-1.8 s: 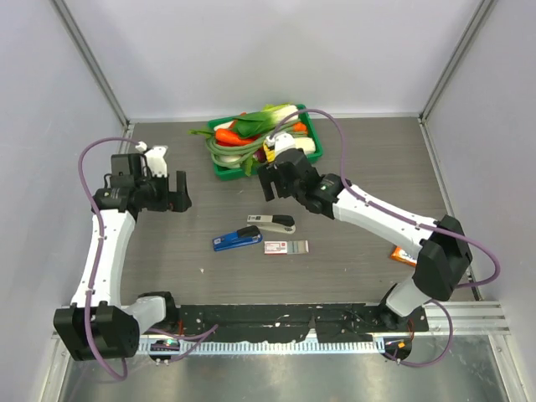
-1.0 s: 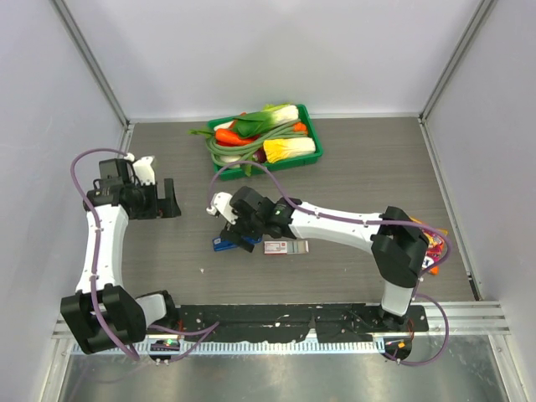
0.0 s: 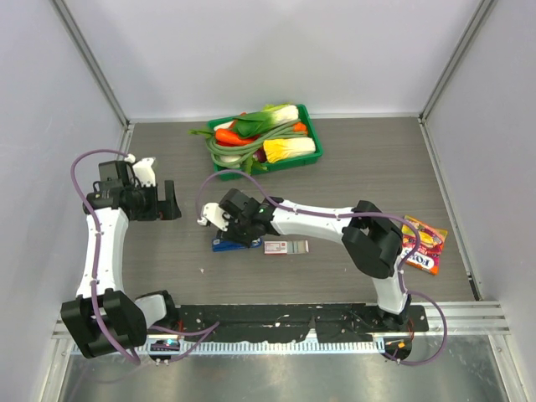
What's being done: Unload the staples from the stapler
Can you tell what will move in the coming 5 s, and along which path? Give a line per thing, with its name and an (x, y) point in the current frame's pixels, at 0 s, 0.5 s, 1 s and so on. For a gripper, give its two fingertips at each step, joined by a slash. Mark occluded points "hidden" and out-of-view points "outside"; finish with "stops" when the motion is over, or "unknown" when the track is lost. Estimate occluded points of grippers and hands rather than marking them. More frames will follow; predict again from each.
blue stapler: (237, 241) (235, 239) (232, 236) (230, 235) (229, 232) (218, 197) (210, 187) (208, 190) (211, 191) (217, 205) (225, 220)
robot's left gripper: (152, 215)/(180, 214) (152, 214)/(180, 213) (154, 217)/(182, 216) (155, 218)/(183, 217) (157, 217)/(184, 216) (163, 218)/(189, 217) (181, 208)/(204, 213) (201, 215)/(219, 223) (210, 222)/(213, 224) (200, 227)/(202, 229) (195, 234)/(197, 236)
robot's right gripper: (238, 242)/(240, 231) (232, 237)/(235, 229) (229, 236)/(237, 222) (234, 241)/(240, 231) (230, 237)/(234, 230) (224, 203)/(231, 198) (213, 192)/(220, 190) (209, 196)/(215, 195) (211, 203)/(217, 202) (218, 218)/(223, 216) (237, 238)/(242, 235)

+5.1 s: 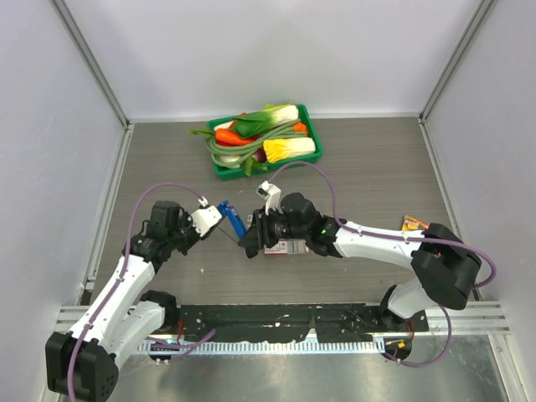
blue stapler: (228, 224) (233, 232) (234, 225) (234, 211) (216, 218) hidden (191, 209) stops
silver staple strip: hidden (204, 261) (194, 279) stops
robot's left gripper: (193, 234)/(195, 236) (190, 235)/(191, 238) (191, 229)/(194, 235) (190, 205)/(210, 222) (154, 197)/(178, 199) (152, 197)/(176, 197) (147, 195)/(172, 194) (157, 200)/(183, 201) (160, 205)/(186, 205) (161, 205)/(186, 206) (167, 206)/(191, 208)
robot's right gripper: (240, 241)/(245, 238) (256, 239)/(261, 236) (253, 234)/(259, 230) (231, 202)/(237, 199) (205, 212)/(211, 206) (188, 209)/(194, 203) (180, 212)/(195, 198) (252, 186)/(267, 169) (272, 224)/(282, 205) (278, 228)/(287, 212) (279, 225)/(283, 217)

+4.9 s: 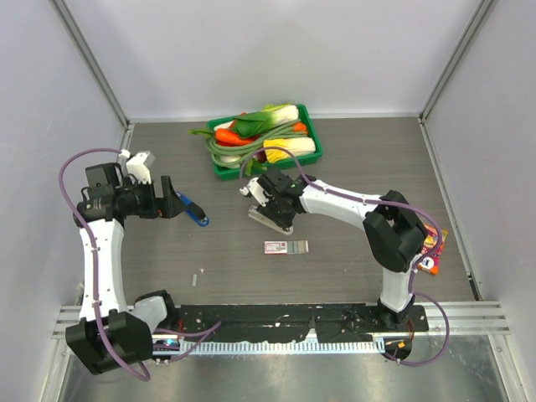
beige and black stapler: (271, 219) (252, 212) (239, 208) (244, 211) (245, 214) (246, 214) (246, 213) (245, 212) (243, 211) (238, 208) (231, 202)
robot's left gripper: (162, 205)/(186, 206) (186, 207)/(211, 214) (199, 213)/(220, 218) (201, 214)/(222, 220) (199, 213)/(220, 221) (197, 212)/(218, 221) (196, 211)/(217, 221) (195, 212)/(216, 222) (194, 212)/(216, 222) (205, 219)/(226, 229) (211, 219)/(231, 229)
robot's right gripper: (280, 224)/(284, 217) (264, 215)/(270, 209) (232, 209)/(239, 205) (242, 209)/(249, 205) (245, 215)/(252, 211) (246, 217)/(254, 212) (246, 222)/(254, 215) (248, 223)/(257, 216) (247, 220)/(254, 215) (235, 208)/(243, 204) (230, 196)/(238, 194)

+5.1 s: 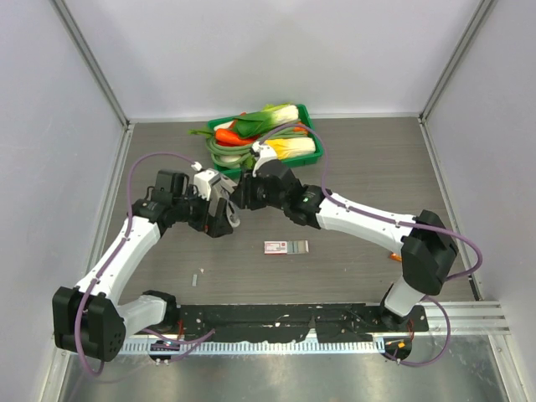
beige and black stapler: (229, 200) (228, 196) (226, 192) (223, 192) (230, 196) (230, 198) (228, 198) (226, 197) (223, 197) (236, 218) (242, 223)
robot's left gripper: (212, 218)/(232, 229) (216, 216)/(235, 227) (222, 217)/(229, 222) (217, 219)/(224, 225) (210, 223)/(221, 235) (219, 226)/(231, 237) (224, 223)/(236, 233) (226, 222)/(232, 227) (214, 223)/(219, 227) (205, 228)/(207, 231) (211, 222)/(212, 225)
robot's right gripper: (231, 198)/(239, 196) (230, 195)/(238, 194) (228, 198)/(235, 197) (229, 198)/(237, 198) (234, 194)/(241, 193) (236, 195)/(243, 195) (234, 196)/(241, 195) (231, 198)/(237, 197) (233, 200)/(240, 199) (255, 235)/(260, 232) (265, 244)/(271, 240)

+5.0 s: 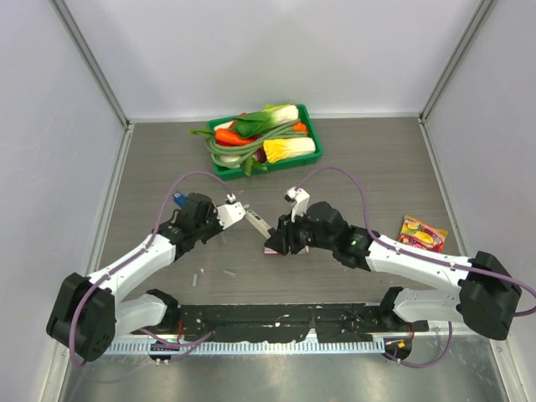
beige and black stapler: (243, 223) (249, 226) (244, 220) (232, 215) (227, 210) (224, 203) stops
silver staple strip: (223, 239) (214, 254) (214, 254) (214, 254) (214, 254) (214, 254) (214, 254) hidden (214, 254) stops
robot's left gripper: (211, 222)/(213, 225) (212, 218)/(214, 221) (212, 207)/(222, 216) (176, 197)/(191, 202) (175, 201)/(190, 205) (176, 203)/(190, 207) (174, 207)/(188, 211) (164, 206)/(179, 209) stops
robot's right gripper: (265, 245)/(271, 241) (268, 253)/(275, 248) (234, 211)/(242, 205) (226, 217)/(233, 211) (221, 209)/(227, 203) (222, 207)/(240, 193) (215, 247)/(233, 229) (195, 277)/(212, 256) (189, 284)/(205, 263) (191, 286)/(203, 270) (208, 278)/(211, 274)

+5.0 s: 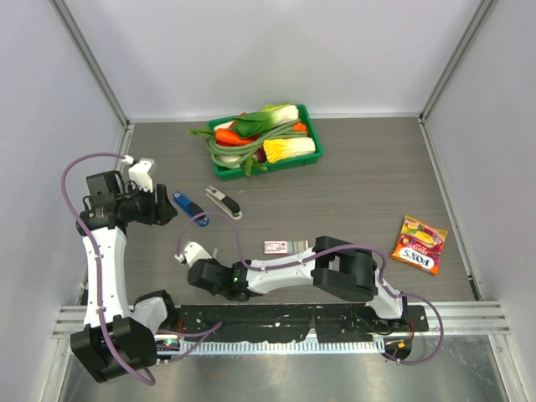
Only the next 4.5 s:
robot's left gripper: (161, 208)/(176, 211) (162, 210)/(177, 214) (162, 211)/(177, 215) (162, 211)/(177, 215) (162, 211)/(177, 215) (163, 211)/(178, 216) (164, 185)/(186, 204) (187, 186)/(200, 214) (204, 193)/(209, 212) (209, 203)/(211, 213)
robot's right gripper: (207, 278)/(211, 274) (209, 280)/(221, 265) (202, 284)/(214, 269) (199, 282)/(207, 270) (199, 279)/(205, 271) (209, 273)/(212, 270) (223, 228)/(226, 226) (228, 219)/(230, 218) (226, 223)/(228, 223) (220, 216)/(221, 216)

